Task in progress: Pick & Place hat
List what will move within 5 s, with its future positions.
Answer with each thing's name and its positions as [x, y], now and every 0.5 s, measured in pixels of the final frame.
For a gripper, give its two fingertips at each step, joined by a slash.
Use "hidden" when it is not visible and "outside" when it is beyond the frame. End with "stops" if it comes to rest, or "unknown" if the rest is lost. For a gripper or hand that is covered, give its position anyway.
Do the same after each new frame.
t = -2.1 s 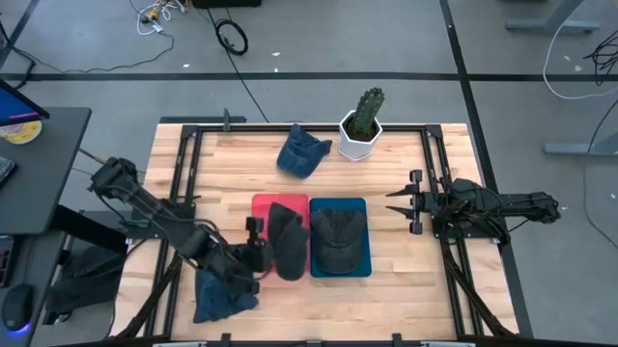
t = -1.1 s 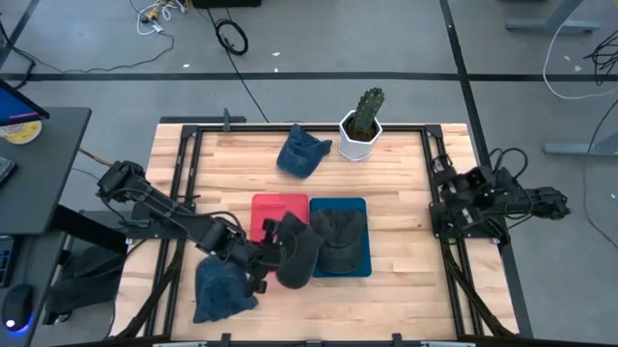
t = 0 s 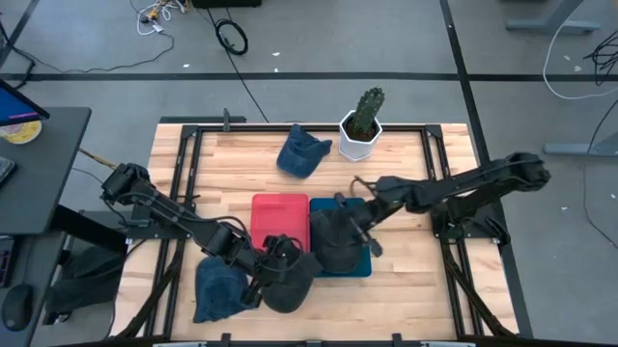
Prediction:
black cap: [291, 278] [291, 278] [291, 278] [291, 275] [306, 268] [329, 256] [341, 244] [340, 237] stops
robot's left gripper: [281, 281]/[281, 281] [281, 282]/[281, 282] [282, 280]/[282, 280] [284, 277]/[284, 278] [289, 276]/[287, 281] [291, 272]/[287, 285] [291, 274]/[286, 287] [291, 274]/[287, 287] [291, 274]/[287, 286] [292, 272]/[288, 285] [294, 266]/[290, 279]
robot's right gripper: [335, 250]/[326, 238] [315, 261]/[304, 241] [315, 270]/[303, 253] [308, 266]/[306, 264] [330, 258]/[329, 258] [352, 248]/[352, 248] [359, 233]/[359, 233] [360, 231]/[360, 230] [356, 220]/[354, 216] [357, 221]/[353, 207] [362, 220]/[357, 204]

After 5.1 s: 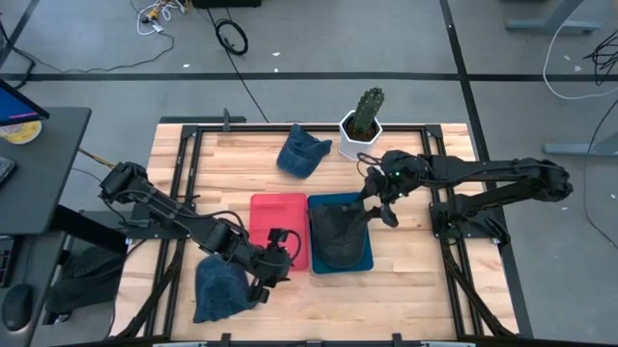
robot's left gripper: [293, 266]/[290, 279] [294, 265]/[290, 278] [291, 265]/[288, 277] [292, 265]/[288, 277] [291, 265]/[288, 277] [290, 265]/[286, 277] [288, 265]/[286, 277] [247, 272]/[245, 284] [229, 284]/[229, 296] [221, 281]/[222, 293] [220, 277]/[221, 288]
robot's right gripper: [360, 218]/[355, 202] [356, 203]/[354, 187] [388, 202]/[381, 181] [421, 202]/[417, 179] [410, 200]/[408, 178] [390, 210]/[388, 190] [384, 207]/[384, 188] stops

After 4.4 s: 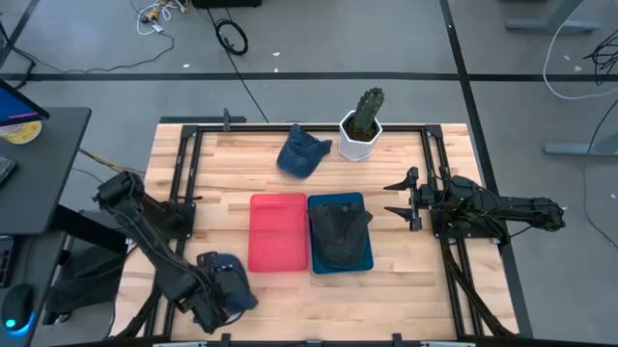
blue denim cap: [222, 290] [222, 290] [222, 290] [226, 286] [229, 283] [239, 272] [268, 241] [278, 227] stops
robot's left gripper: [222, 283]/[223, 295] [220, 277]/[221, 288] [221, 277]/[222, 288] [210, 268]/[212, 278] [210, 278]/[210, 279] [235, 261]/[235, 262] [275, 233]/[275, 233] [274, 214]/[274, 215] [273, 208]/[273, 217] [288, 186]/[287, 196] [295, 155]/[294, 164]

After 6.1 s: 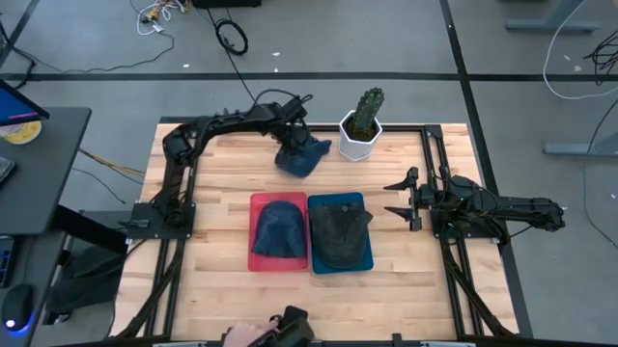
blue denim cap: [300, 152] [299, 143] [295, 153] [290, 190] [284, 227] [286, 230] [287, 233] [286, 233] stops
robot's left gripper: [299, 147]/[297, 153] [295, 149]/[295, 149] [291, 152]/[291, 152] [287, 209]/[287, 209] [282, 232]/[282, 232] [286, 233]/[286, 234] [285, 234]/[285, 237] [289, 231]/[291, 241] [285, 217]/[288, 227] [308, 217]/[310, 227] [324, 223]/[326, 233]

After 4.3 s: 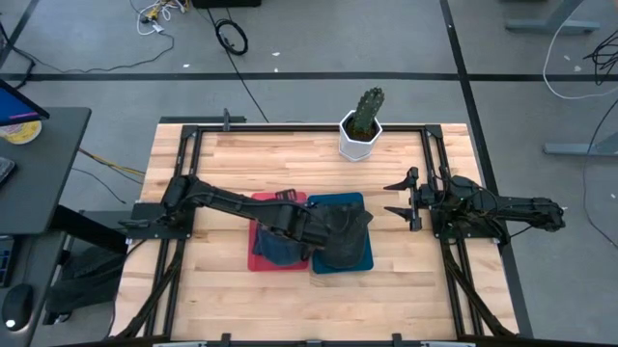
robot's left gripper: [294, 215]/[297, 225] [322, 221]/[324, 231] [322, 219]/[324, 230] [298, 204]/[300, 215] [249, 182]/[252, 192] [237, 174]/[240, 184] [244, 180]/[247, 189] [252, 200]/[253, 210] [254, 193]/[253, 204] [241, 181]/[241, 191] [231, 181]/[231, 191]

